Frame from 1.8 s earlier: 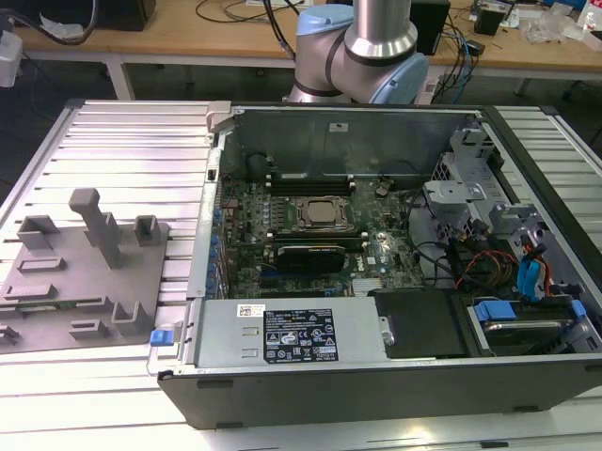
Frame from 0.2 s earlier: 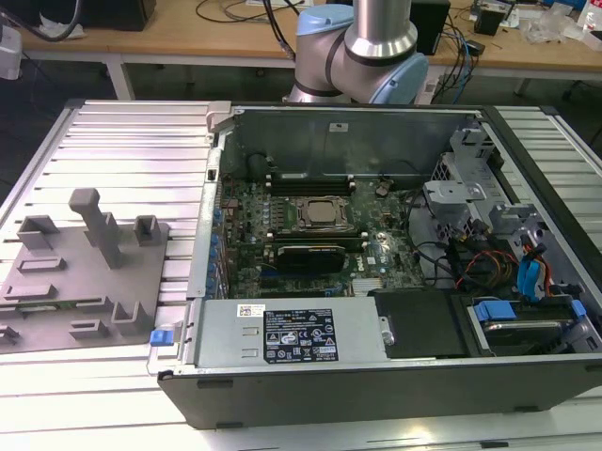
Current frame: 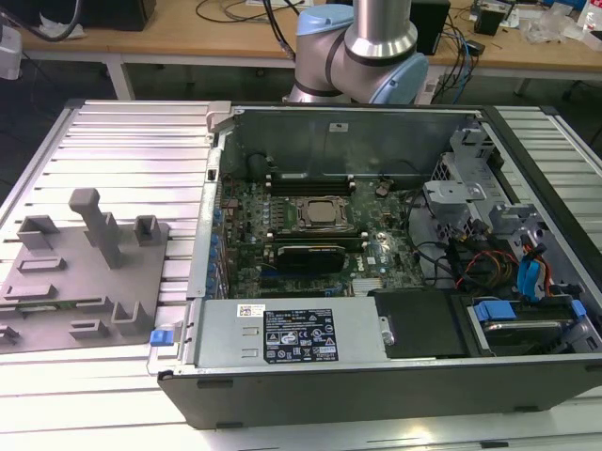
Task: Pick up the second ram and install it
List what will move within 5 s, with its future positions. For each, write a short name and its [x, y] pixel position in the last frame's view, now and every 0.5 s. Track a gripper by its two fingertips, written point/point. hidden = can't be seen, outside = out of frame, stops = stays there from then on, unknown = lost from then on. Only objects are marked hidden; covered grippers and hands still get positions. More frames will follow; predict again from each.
gripper: outside outside outside outside outside outside outside outside [1, 216]/outside [3, 219]/outside [4, 221]/outside

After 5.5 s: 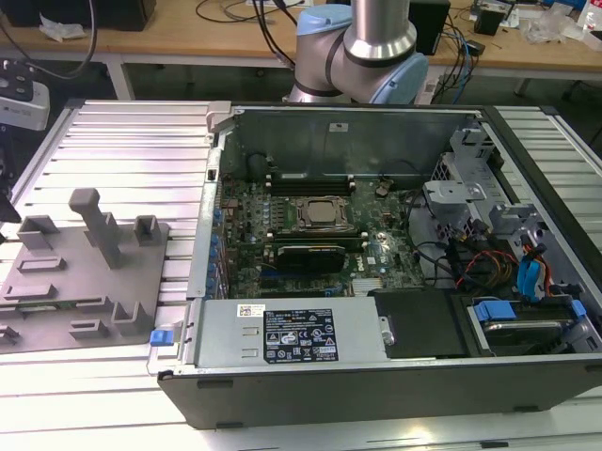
gripper: [6, 223]/outside [7, 225]/outside [9, 227]/outside [10, 229]/outside [12, 231]/outside [14, 233]/[0, 252] [16, 236]/[2, 254] [18, 239]/[5, 257] [20, 242]/[8, 260] [23, 245]/[10, 264] [25, 247]/[12, 266]

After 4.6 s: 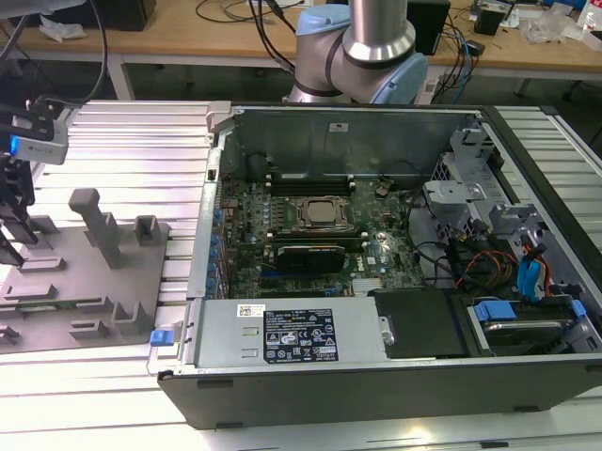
gripper: [23, 246]/[11, 264] [25, 248]/[13, 267] [27, 250]/[14, 268] [28, 252]/[16, 270] [30, 255]/[18, 273] [31, 257]/[20, 275] [34, 259]/[22, 278] [36, 262]/[24, 280] [39, 266]/[28, 284] [40, 268]/[29, 286] [42, 270]/[31, 288]

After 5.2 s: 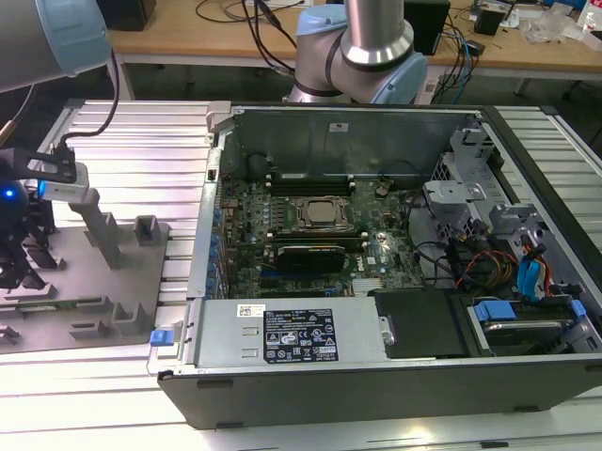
gripper: [43, 271]/[32, 289] [43, 276]/[33, 295] [42, 280]/[34, 298] [44, 289]/[37, 308] [46, 299]/[39, 318] [48, 302]/[41, 320] [45, 309]/[44, 313] [45, 310]/[44, 312] stops

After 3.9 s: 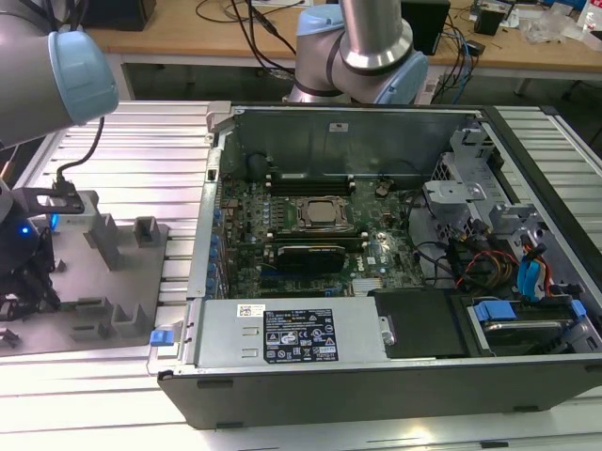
green RAM stick: [49, 308] [48, 306] [47, 304] [46, 302] [45, 301] [43, 298] [41, 297] [40, 295] [38, 292] [36, 290] [34, 288]
gripper: [45, 310]/[44, 312] [45, 310]/[44, 312] [42, 307]/[42, 309] [40, 305]/[40, 307] [38, 302]/[37, 304] [36, 300]/[35, 302] [35, 298]/[34, 300] [33, 296]/[32, 298] [30, 293]/[29, 295] [28, 290]/[27, 292] [26, 288]/[25, 291]

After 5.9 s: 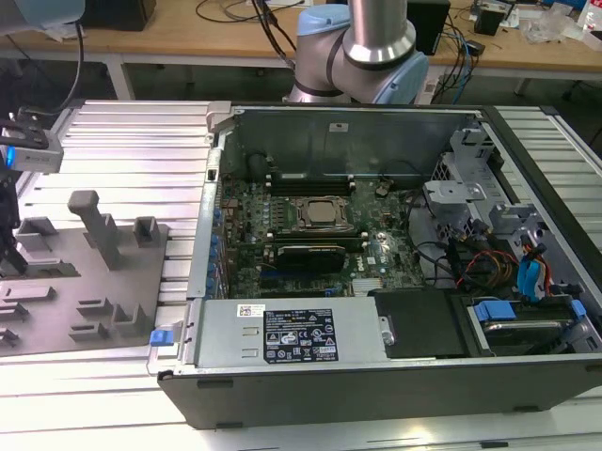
green RAM stick: [22, 272] [19, 268] [16, 264] [10, 256] [6, 250] [4, 244] [2, 236] [1, 218] [0, 201] [0, 186] [0, 175]
gripper: [17, 277]/[16, 280] [9, 268]/[8, 271] [3, 262]/[2, 265] outside outside outside outside outside outside outside outside

